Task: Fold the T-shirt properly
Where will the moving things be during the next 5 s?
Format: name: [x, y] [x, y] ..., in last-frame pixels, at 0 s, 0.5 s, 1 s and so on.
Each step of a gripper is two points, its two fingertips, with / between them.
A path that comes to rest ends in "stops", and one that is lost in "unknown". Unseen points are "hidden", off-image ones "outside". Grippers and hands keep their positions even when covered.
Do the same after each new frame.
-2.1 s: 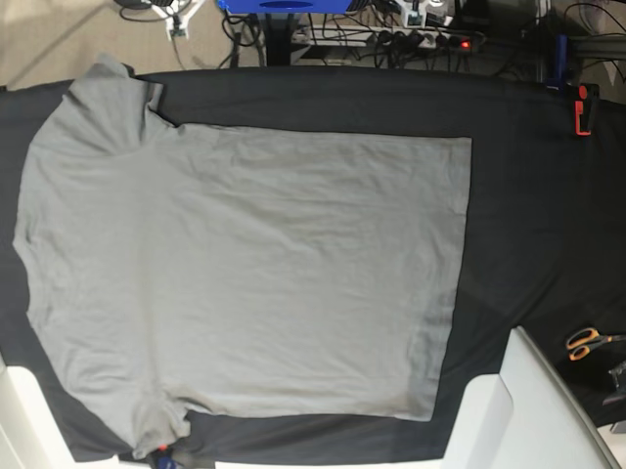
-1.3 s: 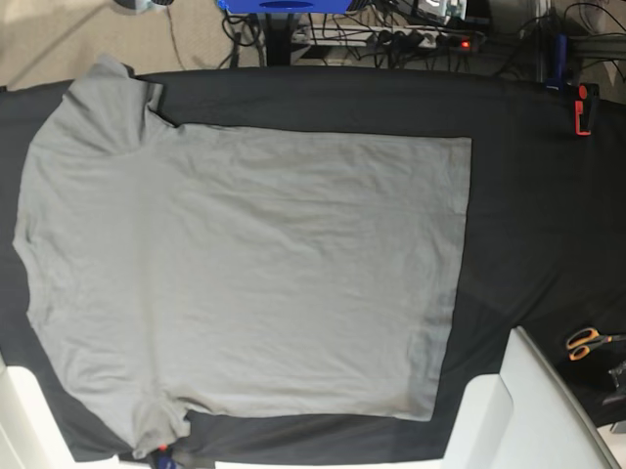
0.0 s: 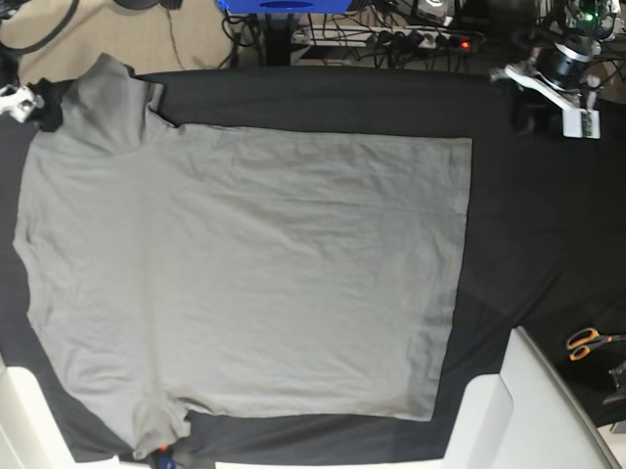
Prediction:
robot's left gripper: [536, 131]/[520, 131] [554, 126]/[538, 128] [551, 125]/[536, 127] [550, 124]/[535, 126] [548, 118]/[533, 120] [519, 119]/[494, 123] [504, 135]/[485, 145] [474, 152]/[455, 162] [458, 158]/[440, 167] [444, 157]/[434, 162] [435, 160]/[434, 160]
robot's right gripper: [51, 132]/[30, 115] [88, 128]/[67, 113] [76, 118]/[60, 105] [69, 119]/[51, 101] [91, 126]/[71, 111] [89, 110]/[89, 110] [89, 110]/[89, 110] [89, 110]/[89, 110] [89, 110]/[89, 110] [86, 111]/[85, 110] [84, 119]/[83, 119]

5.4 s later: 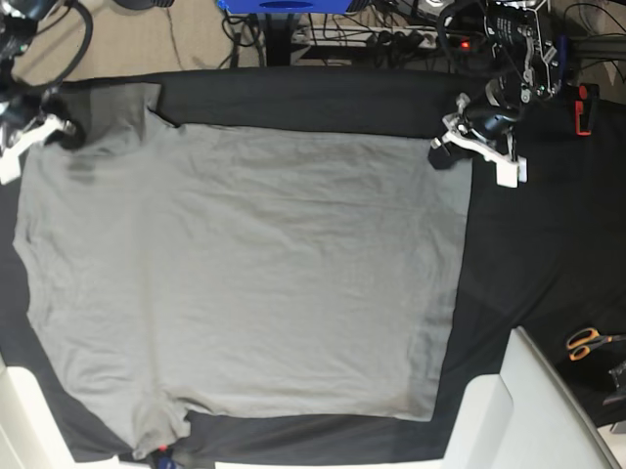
grey T-shirt: [233, 267] [234, 285] [233, 303] [232, 310] [232, 315] [231, 320] stops
robot's left gripper: [437, 166]/[436, 167] [436, 207]/[435, 207] [422, 248]/[421, 248] [417, 269]/[416, 270] [421, 279]/[420, 280] [425, 294]/[423, 294] [426, 296]/[425, 296] [460, 324]/[422, 343] [488, 247]/[449, 253] [476, 217]/[447, 224] [461, 214]/[438, 228]
robot's right gripper: [76, 151]/[75, 150] [66, 197]/[65, 197] [60, 235]/[60, 235] [73, 270]/[72, 270] [72, 294]/[72, 294] [69, 308]/[69, 308] [77, 309]/[77, 309] [43, 337]/[30, 313] [23, 217]/[18, 191] [40, 252]/[42, 225] [44, 243]/[44, 241]

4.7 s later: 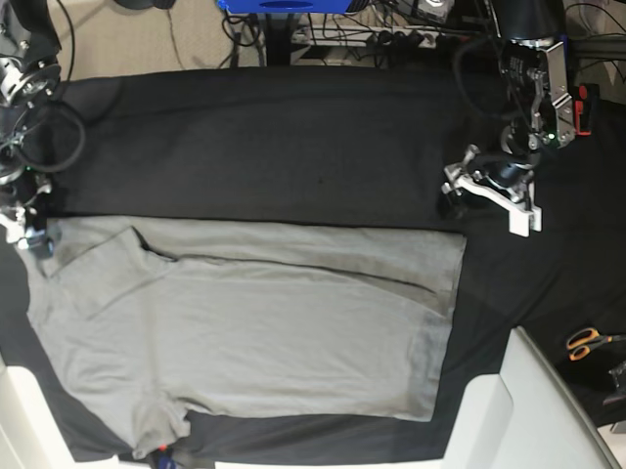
grey T-shirt: [231, 320] [231, 320] [231, 320] [231, 320] [235, 300] [241, 266] [243, 230] [246, 210] [248, 201] stops
robot's left gripper: [473, 209]/[445, 218] [476, 216]/[458, 233] [456, 242]/[440, 262] [437, 251]/[436, 252] [444, 232]/[444, 233] [455, 170]/[454, 171] [459, 131]/[459, 132] [480, 106]/[479, 107] [481, 106]/[477, 108] [605, 127]/[578, 145] [556, 241]/[521, 246]
robot's right gripper: [40, 256]/[41, 233] [44, 241]/[44, 240] [46, 240]/[46, 239] [46, 239]/[46, 238] [44, 214]/[44, 213] [42, 186]/[42, 185] [43, 146]/[42, 145] [41, 124]/[40, 123] [42, 125]/[39, 118] outside [30, 273]/[5, 262]

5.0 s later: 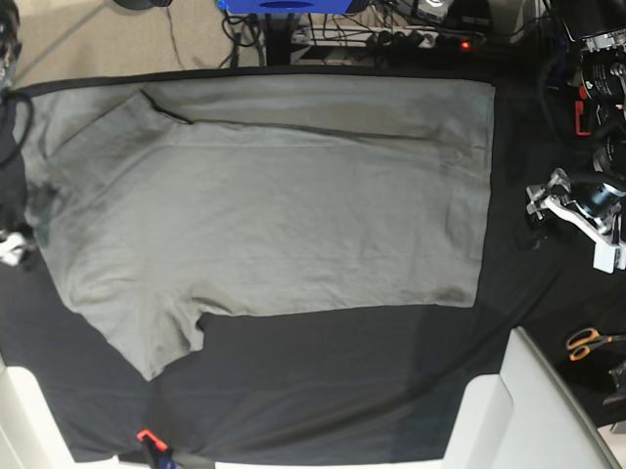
robot's left gripper: [556, 241]/[521, 246] [559, 220]/[525, 226] [557, 215]/[523, 221] [555, 217]/[521, 223] [555, 217]/[521, 223] [555, 217]/[521, 223] [555, 217]/[521, 223] [555, 206]/[523, 213] [556, 210]/[524, 218] [557, 213]/[525, 221] [557, 215]/[525, 224]
robot's right gripper: [30, 273]/[5, 262] [57, 264]/[31, 254] [49, 257]/[48, 257] [42, 261]/[41, 261] [44, 234]/[43, 234] [53, 196]/[52, 196] [51, 209]/[27, 210] [75, 304]/[44, 299] [76, 294]/[49, 280] [96, 295]/[69, 286] [97, 296]/[75, 289]

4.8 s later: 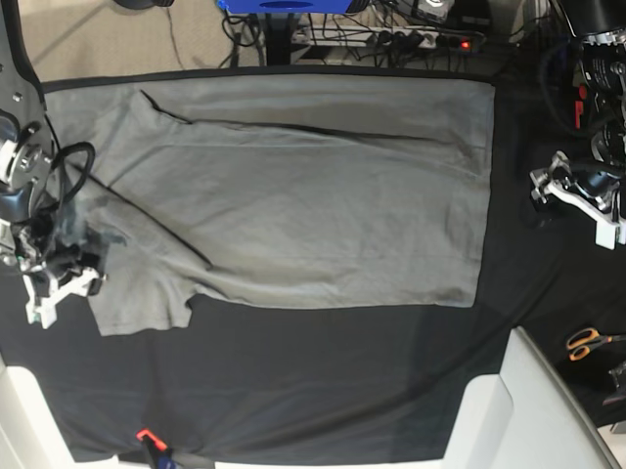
robot's left gripper: [557, 215]/[525, 224] [557, 214]/[525, 223] [553, 230]/[526, 246] [505, 225]/[478, 241] [469, 265]/[442, 282] [455, 264]/[454, 264] [462, 239]/[461, 239] [483, 225]/[482, 226] [515, 240]/[479, 267] [511, 270]/[471, 296] [476, 287]/[433, 308]
robot's right gripper: [94, 295]/[74, 288] [111, 299]/[89, 292] [100, 300]/[99, 300] [100, 298]/[99, 298] stops

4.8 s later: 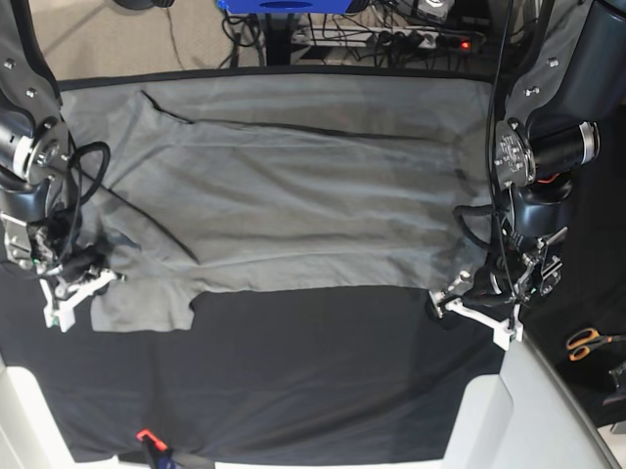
grey T-shirt: [251, 189] [251, 189] [253, 191] [256, 196] [257, 199] [257, 200] [257, 200] [257, 199] [254, 189] [252, 181] [252, 168]
robot's left gripper: [475, 289]/[433, 310] [471, 286]/[448, 297] [469, 285]/[468, 286] [488, 310]/[486, 310] [492, 312]/[490, 313] [499, 314]/[497, 314] [500, 312]/[498, 313] [498, 308]/[496, 309] [477, 285]/[475, 286] [489, 264]/[487, 264] [486, 231]/[485, 231]
robot's right gripper: [102, 294]/[102, 294] [100, 290]/[99, 290] [100, 290]/[99, 290] [94, 300]/[93, 299] [85, 322]/[84, 322] [104, 341]/[103, 341] [100, 347]/[99, 347] [94, 324]/[93, 324] [81, 304]/[80, 304] [82, 290]/[81, 290] [73, 259]/[73, 259]

